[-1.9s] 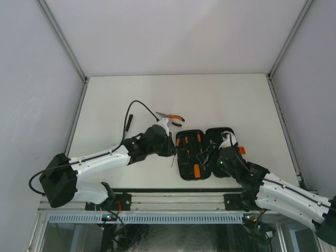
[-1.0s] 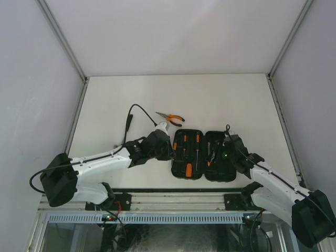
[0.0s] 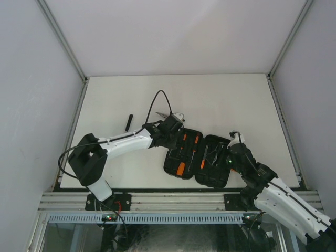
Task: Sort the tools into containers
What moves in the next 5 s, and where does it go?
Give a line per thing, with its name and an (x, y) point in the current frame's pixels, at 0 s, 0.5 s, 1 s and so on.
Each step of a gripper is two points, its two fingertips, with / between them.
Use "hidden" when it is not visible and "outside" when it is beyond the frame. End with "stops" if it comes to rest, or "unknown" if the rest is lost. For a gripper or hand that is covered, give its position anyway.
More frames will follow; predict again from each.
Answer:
small orange screwdriver: (173, 146) (174, 145) (175, 144) (175, 143) (175, 143) (175, 142) (175, 142) (175, 142) (175, 142) (179, 143) (179, 147)
robot's left gripper: (173, 145)/(174, 145) (175, 144)/(176, 145) (175, 141)/(176, 141) (174, 140)/(177, 141) (174, 140)/(176, 141) (175, 140)/(176, 140) (175, 140)/(175, 140) (176, 141)/(176, 141) (176, 144)/(176, 144) (180, 144)/(180, 144) (177, 148)/(182, 150)

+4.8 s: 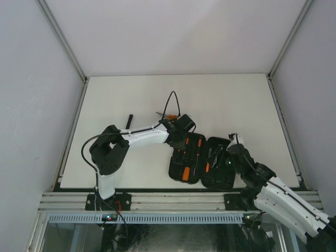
small orange screwdriver: (179, 147) (178, 147) (174, 147) stops
robot's left gripper: (179, 147)/(181, 148) (170, 137)/(176, 138) (133, 135)/(140, 134) (131, 134)/(140, 132) (147, 117)/(156, 115) (157, 109)/(169, 106) (154, 109)/(166, 109) (152, 115)/(162, 115) (148, 125)/(159, 125) (153, 126)/(163, 127) (160, 120)/(171, 120)
robot's right gripper: (208, 160)/(215, 161) (209, 158)/(218, 160) (200, 153)/(209, 154) (202, 141)/(212, 142) (209, 148)/(218, 148) (211, 151)/(219, 153) (210, 152)/(219, 154) (209, 153)/(218, 155) stops

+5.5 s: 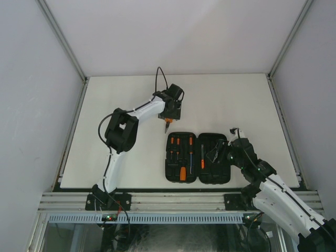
orange-handled pliers: (169, 119) (169, 119) (164, 117) (156, 115) (164, 127) (178, 139) (185, 146) (187, 147) (192, 147) (197, 150) (206, 156)
robot's left gripper: (166, 119)/(176, 120) (166, 120)/(172, 120) (161, 121)/(167, 121) (153, 113)/(159, 113) (161, 128)/(166, 129) (180, 141)/(182, 145) (186, 148)/(187, 152) (188, 149)/(188, 153) (188, 149)/(190, 154) (179, 151)/(184, 157) (161, 146)/(170, 148)
robot's right gripper: (208, 155)/(216, 156) (208, 155)/(216, 156) (208, 155)/(216, 156) (208, 148)/(216, 148) (193, 145)/(201, 138) (184, 147)/(191, 138) (183, 146)/(188, 137) (182, 146)/(184, 139) (187, 145)/(190, 140) (193, 144)/(200, 142) (202, 148)/(212, 148)

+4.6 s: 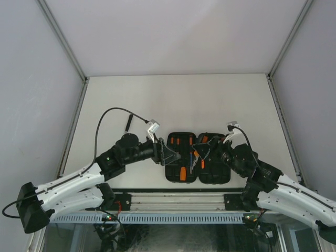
orange-handled pliers: (198, 152) (210, 157) (221, 161) (223, 161) (221, 162) (221, 163) stops
robot's left gripper: (174, 150)/(180, 155) (159, 145)/(168, 147) (156, 142)/(166, 142) (162, 151)/(170, 151) (167, 149)/(173, 150) stops
robot's right gripper: (195, 144)/(202, 143) (205, 149)/(216, 149) (217, 154)/(228, 154) (218, 155)/(229, 154) (216, 158)/(226, 157) (216, 158)/(227, 157) (214, 158)/(227, 157) (219, 155)/(222, 155) (219, 160)/(222, 160) (216, 163)/(218, 163) (214, 161)/(219, 161)

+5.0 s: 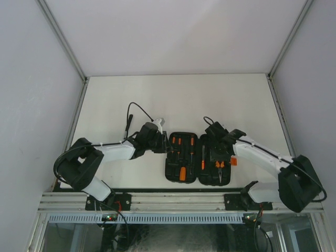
black tool case: (198, 159) (197, 159) (194, 158) (191, 157) stops
orange-handled pliers: (219, 164) (218, 165) (215, 162) (211, 158) stops
small orange screwdriver: (173, 147) (172, 147) (167, 148) (163, 150) (162, 150) stops
robot's left gripper: (169, 149)/(172, 149) (168, 147)/(168, 147) (161, 152)/(161, 152) (158, 152)/(158, 152) (158, 152)/(158, 152) (158, 152)/(158, 152) (158, 152)/(158, 152) (158, 153)/(158, 153) stops
robot's right gripper: (214, 160)/(218, 160) (221, 158)/(224, 159) (219, 160)/(222, 161) (213, 147)/(215, 147) (204, 148)/(206, 148) (204, 150)/(205, 150) (205, 150)/(205, 150) (205, 152)/(205, 152) (205, 153)/(205, 153) (200, 151)/(206, 150) (206, 143)/(213, 143)

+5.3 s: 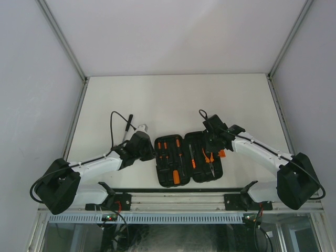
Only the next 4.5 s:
robot's left gripper: (156, 154)/(156, 154) (156, 154)/(156, 154) (156, 154)/(156, 154) (157, 154)/(157, 154) (157, 154)/(157, 154) (156, 154)/(156, 154) (154, 153)/(154, 153) (152, 151)/(154, 151) (148, 147)/(153, 146) (147, 147)/(153, 146)
robot's right gripper: (207, 151)/(208, 151) (204, 153)/(205, 153) (204, 153)/(204, 153) (204, 155)/(204, 155) (204, 156)/(204, 156) (204, 156)/(204, 156) (200, 154)/(202, 154) (199, 144)/(205, 144) (208, 151)/(211, 151) (209, 153)/(209, 153)

